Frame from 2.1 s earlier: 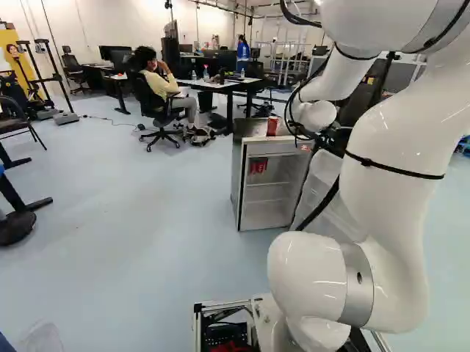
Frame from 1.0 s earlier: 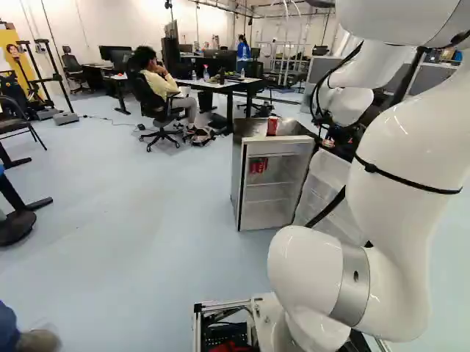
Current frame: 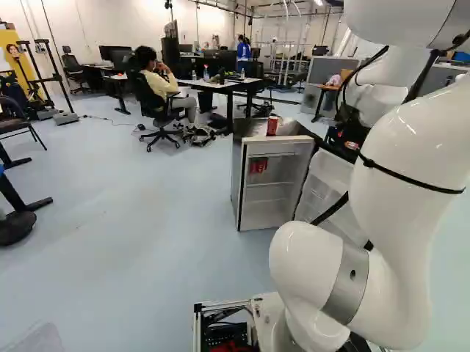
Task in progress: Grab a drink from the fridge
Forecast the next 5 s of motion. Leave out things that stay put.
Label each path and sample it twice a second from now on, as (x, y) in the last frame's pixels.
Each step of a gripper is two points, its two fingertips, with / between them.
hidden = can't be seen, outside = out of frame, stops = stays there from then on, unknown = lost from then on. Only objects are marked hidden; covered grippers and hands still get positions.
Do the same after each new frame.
robot's right gripper: (339, 136)/(369, 152) (351, 136)/(382, 154) (360, 138)/(390, 156) (367, 140)/(397, 158) (374, 145)/(404, 163) (376, 153)/(406, 171) (371, 162)/(401, 179) (370, 163)/(400, 181) (368, 166)/(398, 184) (364, 169)/(394, 187) (359, 171)/(389, 189)

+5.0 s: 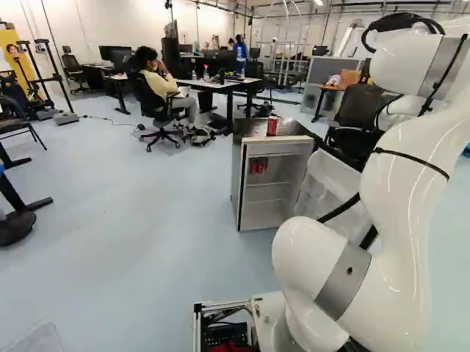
black mini fridge door: (338, 205) (333, 207) (327, 208) (321, 209) (315, 210) (309, 210) (303, 210) (298, 210) (294, 209) (290, 209) (288, 208)
robot's right gripper: (359, 171)/(389, 189) (353, 173)/(383, 192) (347, 176)/(377, 194) (341, 177)/(371, 196) (335, 178)/(365, 197) (329, 181)/(361, 199) (323, 183)/(355, 199) (316, 185)/(350, 200) (310, 188)/(344, 200) (304, 189)/(339, 198) (302, 187)/(336, 193)

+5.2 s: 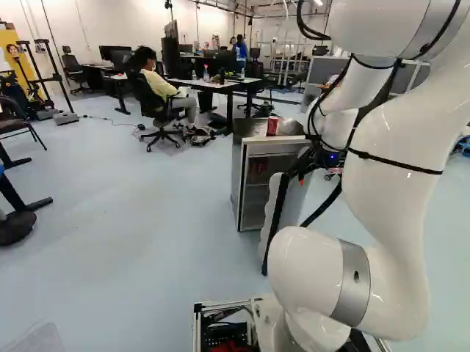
black mini fridge door: (287, 208) (285, 207) (283, 205) (282, 203) (280, 201) (279, 198) (278, 196) (278, 193) (277, 191) stops
robot's right gripper: (302, 185)/(335, 190) (299, 181)/(330, 183) (294, 177)/(324, 177) (290, 173)/(317, 170) (286, 170)/(313, 166) (281, 168)/(307, 163) (276, 165)/(301, 160) (273, 163)/(297, 158) (270, 161)/(294, 156) (268, 159)/(292, 154) (266, 155)/(289, 150)

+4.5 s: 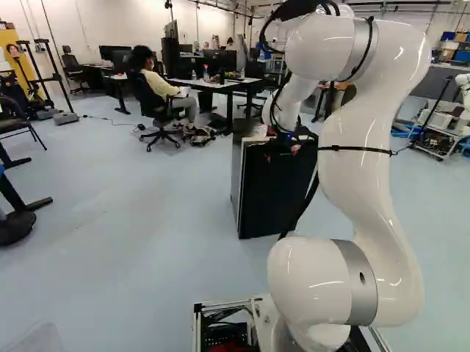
robot's right gripper: (268, 159)/(292, 154) (266, 155)/(289, 150) (267, 157)/(291, 152) (268, 161)/(293, 156) (266, 156)/(291, 152) (259, 143)/(284, 140) (257, 127)/(282, 125) (257, 119)/(281, 120) (259, 121)/(282, 123) (261, 124)/(283, 126) (267, 124)/(276, 125)

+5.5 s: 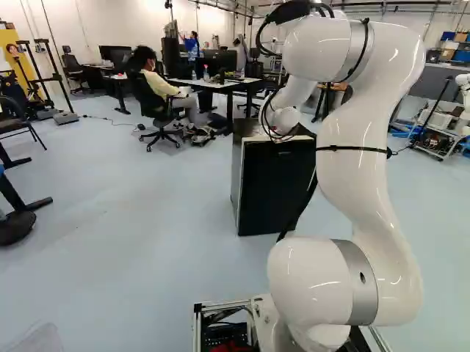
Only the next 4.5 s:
red soda can: (272, 126) hidden hidden hidden hidden hidden hidden hidden (261, 155) (261, 159)
robot's right gripper: (268, 120)/(277, 121) (268, 115)/(277, 116) (268, 116)/(277, 116) (265, 117)/(275, 117) (262, 120)/(272, 120) (258, 127)/(268, 127) (254, 138)/(266, 138) (252, 148)/(264, 148) (252, 156)/(264, 155) (251, 159)/(264, 158)

